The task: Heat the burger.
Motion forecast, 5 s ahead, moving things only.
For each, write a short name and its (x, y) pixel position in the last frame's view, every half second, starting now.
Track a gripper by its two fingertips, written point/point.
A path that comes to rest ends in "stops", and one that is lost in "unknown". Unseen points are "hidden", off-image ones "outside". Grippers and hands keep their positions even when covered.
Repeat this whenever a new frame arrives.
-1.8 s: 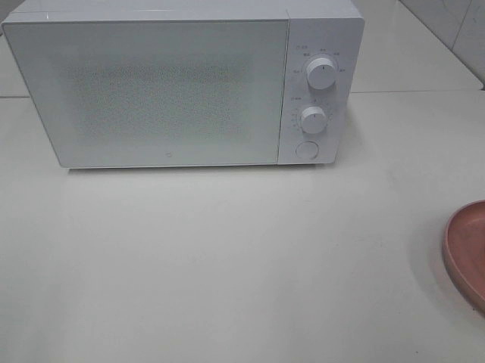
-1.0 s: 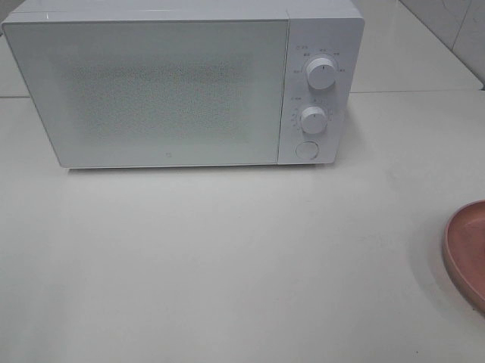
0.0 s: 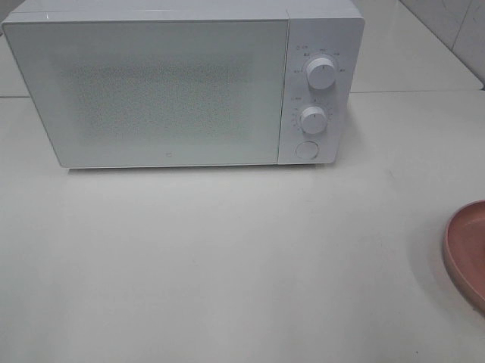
black robot gripper: outside outside outside outside outside (315, 151)/(326, 154) (313, 154)/(324, 155) (319, 154)/(326, 158) (340, 160)/(343, 168) (339, 168)/(341, 176) (325, 161)/(326, 169)

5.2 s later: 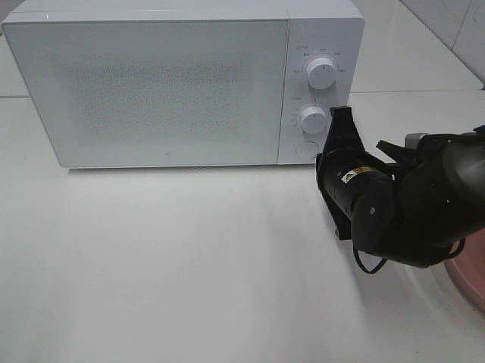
white microwave door: (155, 94) (155, 94) (155, 94) (155, 94) (155, 94) (154, 100) (130, 133) (82, 169) (60, 184) (53, 188) (53, 188)
black robot gripper: (320, 156)/(321, 163) (307, 153)/(309, 159) (304, 148)/(306, 155) (302, 146)/(303, 153) (303, 147)/(304, 154) (303, 147)/(304, 154) (301, 146)/(303, 153) (301, 145)/(302, 152) (306, 153)/(309, 161) (314, 171)/(321, 178) (321, 206)/(340, 210)

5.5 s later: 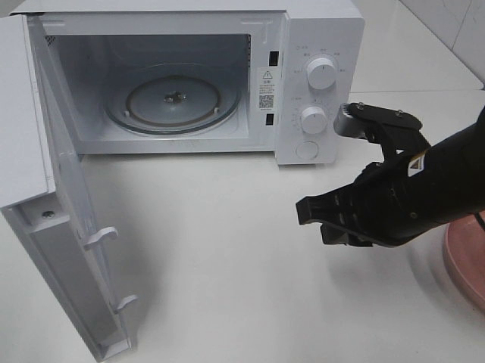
black robot gripper: (329, 240)/(359, 242) (377, 280)/(414, 278) (421, 308)/(459, 305) (452, 294)/(483, 296) (466, 272)/(483, 274) (474, 260)/(483, 258) (454, 270)/(480, 263) (427, 281)/(471, 269) (428, 287)/(475, 274) (448, 281)/(466, 273) (458, 285)/(469, 277)

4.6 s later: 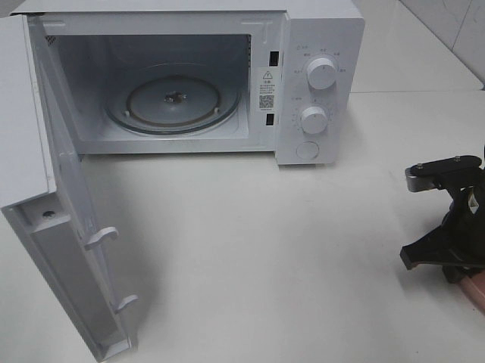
pink plate: (472, 256) (474, 256) (480, 253) hidden hidden hidden (468, 231) (453, 236) (437, 213) (400, 201) (361, 200)
burger: hidden hidden hidden hidden hidden hidden hidden (468, 208) (440, 186) (390, 174) (342, 172)
black robot gripper: (452, 280)/(464, 273) (460, 286)/(471, 278) (481, 284)/(483, 277) (483, 281)/(483, 274) (483, 279)/(483, 271) (483, 277)/(483, 269) (483, 276)/(483, 266) (471, 284)/(474, 271) (445, 265)/(448, 252) (416, 256)/(418, 242) (389, 256)/(390, 242)

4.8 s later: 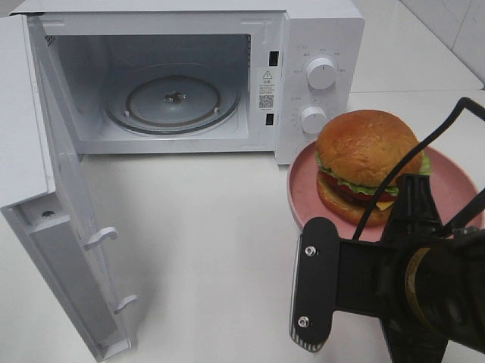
pink plate: (385, 195) (324, 208) (305, 206) (291, 194) (274, 182) (250, 171) (222, 156) (198, 141) (189, 139) (179, 124) (175, 115)
burger: (370, 167) (301, 179) (280, 180) (266, 167) (254, 154) (234, 143) (207, 130) (183, 116) (173, 115) (164, 100) (160, 89)
black robot gripper: (405, 252)/(408, 238) (364, 262)/(365, 249) (352, 254)/(353, 241) (345, 236)/(345, 223) (333, 219)/(333, 206) (307, 204)/(307, 192) (272, 186)/(272, 174) (241, 167)/(241, 156) (226, 162)/(226, 152) (209, 147)/(209, 137) (197, 136)/(197, 126)

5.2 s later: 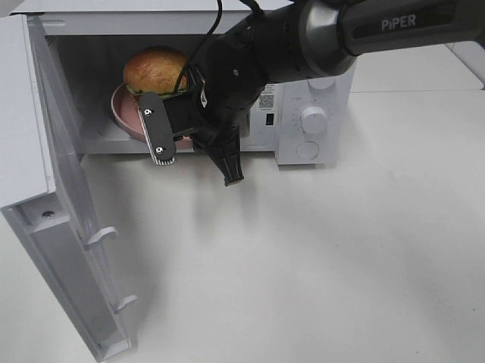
pink plate: (174, 112) (181, 101) (176, 100) (171, 99) (167, 98) stops
burger: (159, 85) (167, 77) (162, 77) (157, 77) stops
black robot gripper: (193, 132)/(193, 123) (194, 121)/(194, 113) (188, 121)/(188, 112) (183, 120)/(183, 111) (177, 120)/(177, 110) (180, 139)/(179, 98) (195, 158)/(191, 87) (215, 173)/(209, 89) (239, 189)/(234, 96) (270, 201)/(277, 109) (302, 216)/(327, 135)

